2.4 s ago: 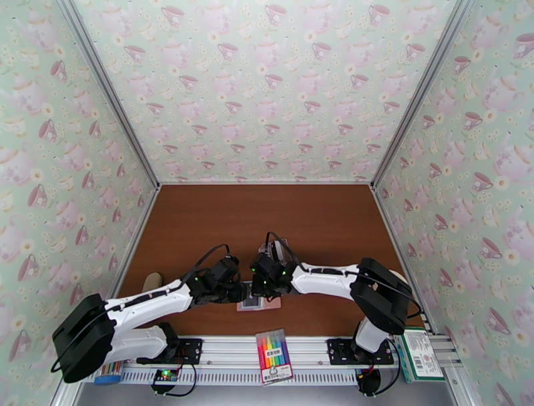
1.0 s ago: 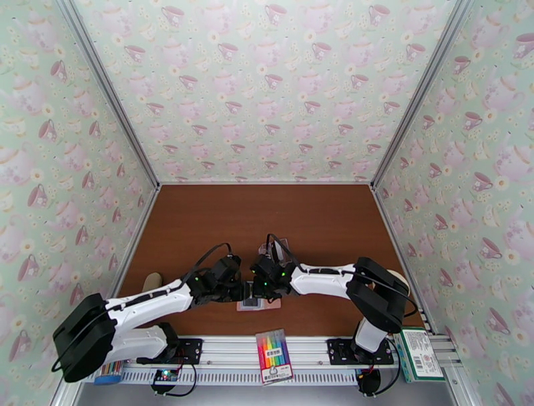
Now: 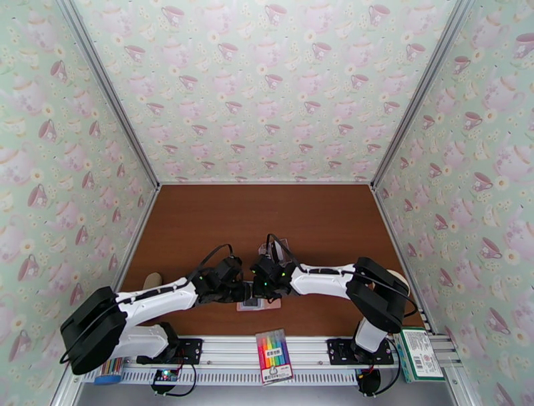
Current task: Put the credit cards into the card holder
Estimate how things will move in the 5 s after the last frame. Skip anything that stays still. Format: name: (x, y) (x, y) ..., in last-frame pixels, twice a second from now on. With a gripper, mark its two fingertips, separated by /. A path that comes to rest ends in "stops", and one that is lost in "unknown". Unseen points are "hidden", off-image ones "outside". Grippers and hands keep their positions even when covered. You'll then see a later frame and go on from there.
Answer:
black credit card: (251, 294) (251, 293) (253, 292) (262, 291) (269, 292) stops
left gripper: (249, 291)/(244, 292) (251, 291)/(246, 292) (254, 290)/(249, 292) (265, 289)/(259, 291) (275, 289)/(269, 291) (258, 279)/(253, 282) (238, 267)/(233, 272) (227, 269)/(222, 274) (230, 274)/(225, 279) stops
right gripper: (253, 291)/(255, 292) (253, 291)/(255, 292) (255, 290)/(258, 292) (267, 286)/(270, 287) (281, 286)/(285, 287) (281, 267)/(285, 270) (279, 256)/(283, 260) (272, 250)/(276, 253) stops

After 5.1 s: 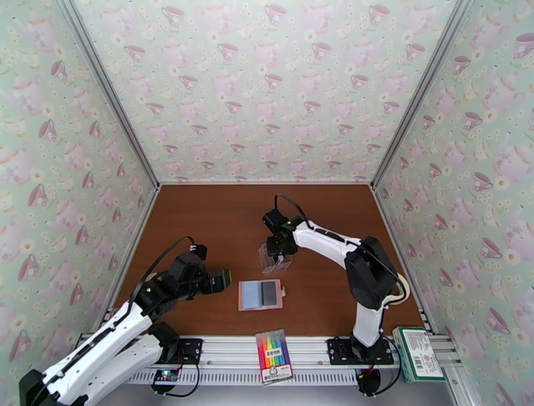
black credit card: (275, 251) (275, 252) (277, 253) (280, 253) (283, 253) (285, 253) (280, 254) (267, 258) (259, 261) stops
clear plastic card box: (275, 256) (275, 256) (277, 257) (280, 257) (283, 256) stops
left gripper: (230, 277)/(225, 281) (231, 277)/(226, 281) (231, 277)/(226, 282) (231, 277)/(226, 282) (231, 277)/(226, 282) (231, 277)/(226, 282) (240, 275)/(229, 275) (252, 277)/(241, 271) (256, 274)/(249, 269) (255, 269)/(250, 267) (253, 268)/(252, 267)
right gripper: (271, 252)/(279, 251) (272, 254)/(279, 252) (274, 254)/(280, 253) (277, 255)/(282, 253) (280, 254)/(284, 253) (283, 254)/(285, 253) (280, 254)/(283, 255) (271, 259)/(273, 260) (265, 262)/(266, 262) stops

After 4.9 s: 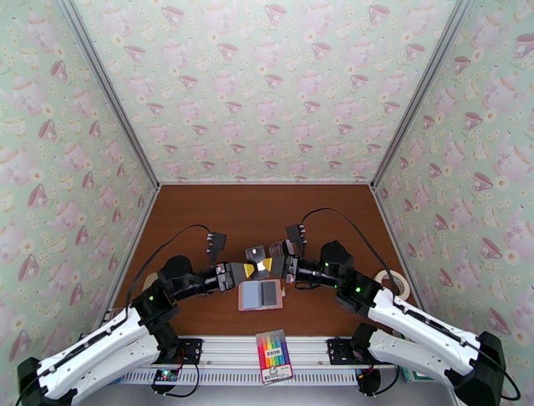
black credit card: (257, 263) (255, 264) (257, 270) (258, 274) (259, 278) (259, 281) (259, 281) (257, 281) (258, 282) (259, 284) (262, 287)
left gripper: (254, 268)/(252, 267) (253, 267)/(252, 267) (254, 272)/(253, 271) (254, 276)/(252, 274) (255, 280)/(250, 276) (255, 283)/(249, 277) (255, 283)/(249, 277) (245, 276)/(234, 275) (245, 282)/(237, 282) (245, 288)/(240, 289) (246, 291)/(243, 293)
right gripper: (263, 263)/(264, 263) (262, 264)/(264, 264) (261, 270)/(263, 270) (262, 275)/(264, 273) (264, 279)/(265, 276) (264, 283)/(266, 278) (264, 282)/(266, 278) (259, 282)/(261, 282) (261, 283)/(262, 283) (262, 284)/(263, 284) (264, 286)/(266, 286)

